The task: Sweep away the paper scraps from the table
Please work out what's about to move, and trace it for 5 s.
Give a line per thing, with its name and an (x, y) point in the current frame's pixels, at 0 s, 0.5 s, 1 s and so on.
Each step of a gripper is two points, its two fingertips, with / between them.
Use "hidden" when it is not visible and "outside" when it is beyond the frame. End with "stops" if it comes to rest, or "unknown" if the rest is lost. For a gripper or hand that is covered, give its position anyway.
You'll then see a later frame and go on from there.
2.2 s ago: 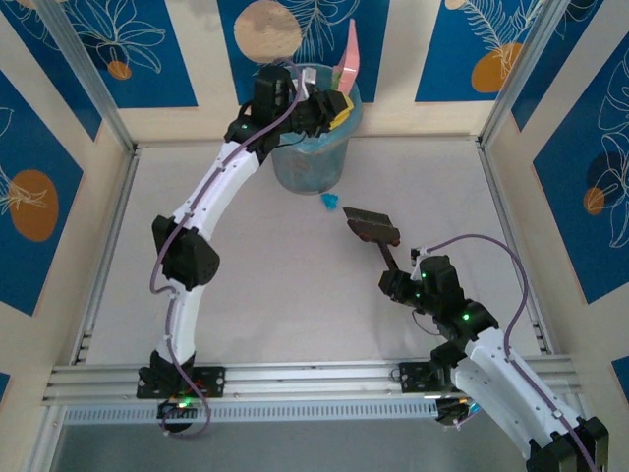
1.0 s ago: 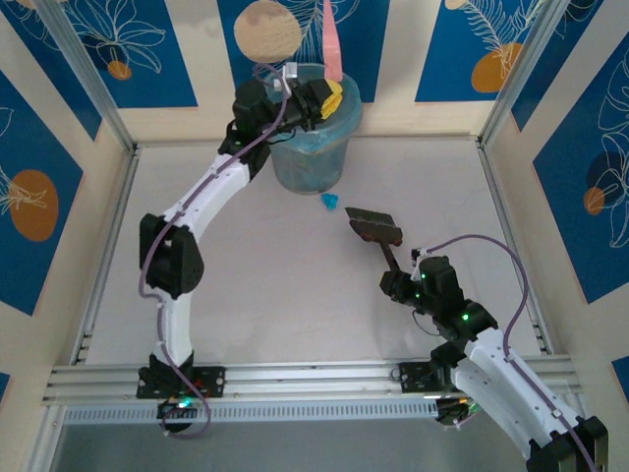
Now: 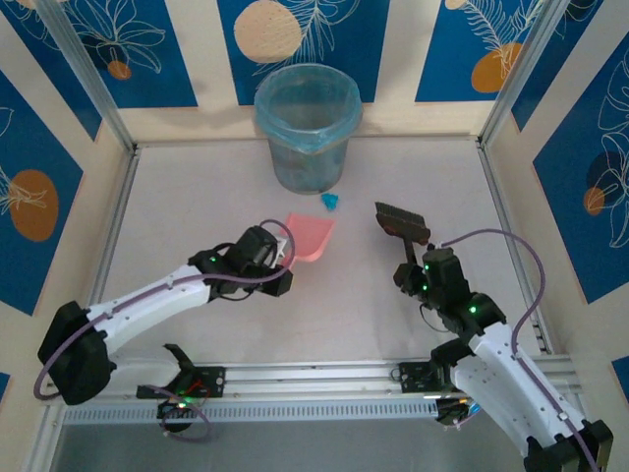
pink dustpan: (306, 241) (294, 255) (289, 259) (287, 261) (295, 263) (302, 266) (305, 266) (306, 265) (306, 264) stops
black hand brush: (405, 236) (384, 208) (347, 195) (343, 217) (377, 221) (384, 215) (352, 221) (343, 229) (352, 231) (346, 239) (339, 248)
blue paper scrap: (329, 202) (329, 202) (329, 202) (329, 219) (333, 223) (335, 224) (332, 232) (328, 239) (327, 243) (326, 250) (325, 257)
robot's left gripper: (282, 278)/(289, 281) (268, 290)/(275, 294) (263, 292)/(270, 296) (262, 293)/(269, 297) (269, 295)/(275, 299) (274, 299)/(281, 302) (277, 298)/(283, 302) (277, 297)/(284, 300) stops
robot's right gripper: (400, 271)/(408, 275) (382, 237)/(392, 240) (351, 221)/(360, 223) (350, 243)/(360, 244) (375, 262)/(385, 264) (394, 239)/(404, 244) (354, 241)/(364, 243) (332, 272)/(343, 273) (367, 253)/(378, 256) (362, 253)/(372, 253) (352, 270)/(363, 270)

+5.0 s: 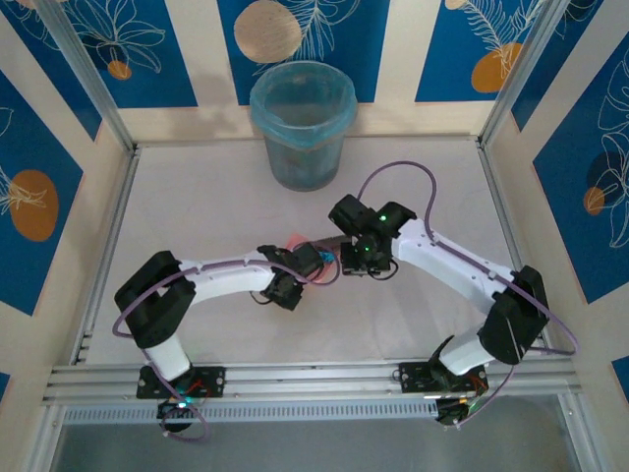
pink dustpan: (311, 263) (311, 260) (310, 250) (307, 244) (304, 211) (307, 174) (329, 125) (330, 97) (330, 68) (326, 57) (318, 52)
black hand brush: (339, 248) (350, 253) (409, 232) (399, 227) (387, 223) (378, 219) (379, 216) (380, 214) (382, 211) stops
blue paper scrap: (325, 257) (320, 258) (322, 252) (318, 251) (316, 222) (318, 188) (337, 141) hidden hidden hidden hidden
robot's left gripper: (280, 294)/(286, 299) (281, 290)/(288, 294) (284, 284)/(291, 288) (281, 280)/(288, 284) (277, 266)/(284, 269) (281, 225)/(290, 228) (313, 169)/(321, 171) (314, 125)/(321, 123) (340, 104)/(344, 98) (344, 97)/(346, 90) (342, 88)/(341, 81)
robot's right gripper: (352, 270)/(363, 269) (359, 278)/(370, 278) (405, 265)/(414, 269) (394, 254)/(402, 259) (380, 257)/(389, 260) (374, 253)/(382, 256) (376, 251)/(385, 254) (378, 250)/(387, 252) (379, 249)/(389, 250) stops

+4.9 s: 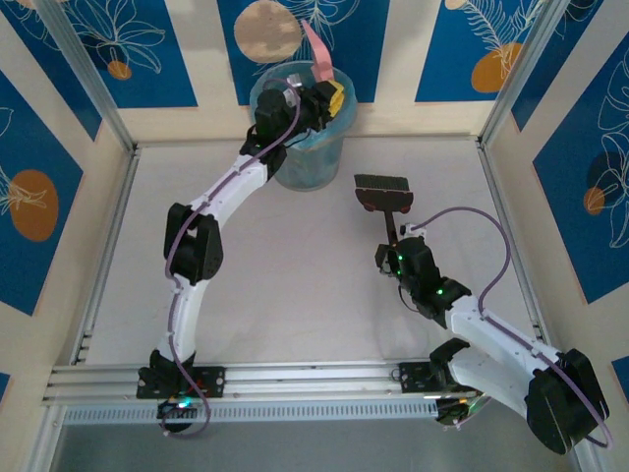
pink dustpan: (319, 57) (315, 41) (329, 41) (367, 76) (326, 178) (278, 233) (263, 246) (259, 250) stops
black hand brush: (386, 209) (386, 209) (387, 210) (391, 211) (392, 213) (386, 218) (362, 234) (343, 244) stops
robot's left gripper: (342, 94)/(342, 87) (341, 77)/(339, 70) (345, 77)/(343, 71) (380, 128)/(382, 124) (307, 235)/(315, 237) (256, 278)/(264, 280) (242, 289)/(249, 290) (246, 287)/(254, 289) (246, 286)/(268, 289) (234, 269)/(267, 273) (202, 264)/(235, 259)
robot's right gripper: (383, 247)/(392, 249) (383, 247)/(392, 249) (383, 247)/(393, 249) (387, 249)/(396, 250) (388, 251)/(397, 253) (384, 252)/(394, 253) (354, 267)/(363, 268) (342, 278)/(351, 278) (338, 276)/(347, 277) (331, 279)/(349, 280) (361, 254)/(386, 263)

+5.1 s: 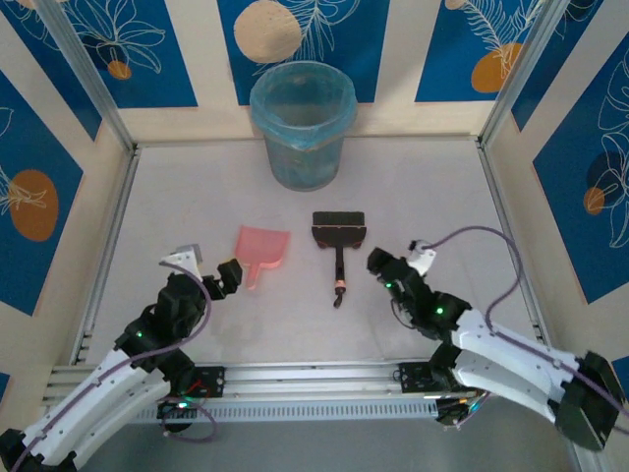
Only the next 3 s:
robot's left gripper: (198, 264)/(232, 258) (184, 219)/(216, 203) (150, 231)/(178, 212) (146, 233)/(179, 219) (160, 239)/(194, 230) (176, 230)/(211, 228) (187, 223)/(221, 225)
robot's right gripper: (379, 251)/(403, 263) (401, 232)/(429, 251) (420, 208)/(447, 228) (424, 210)/(457, 222) (405, 216)/(438, 219) stops

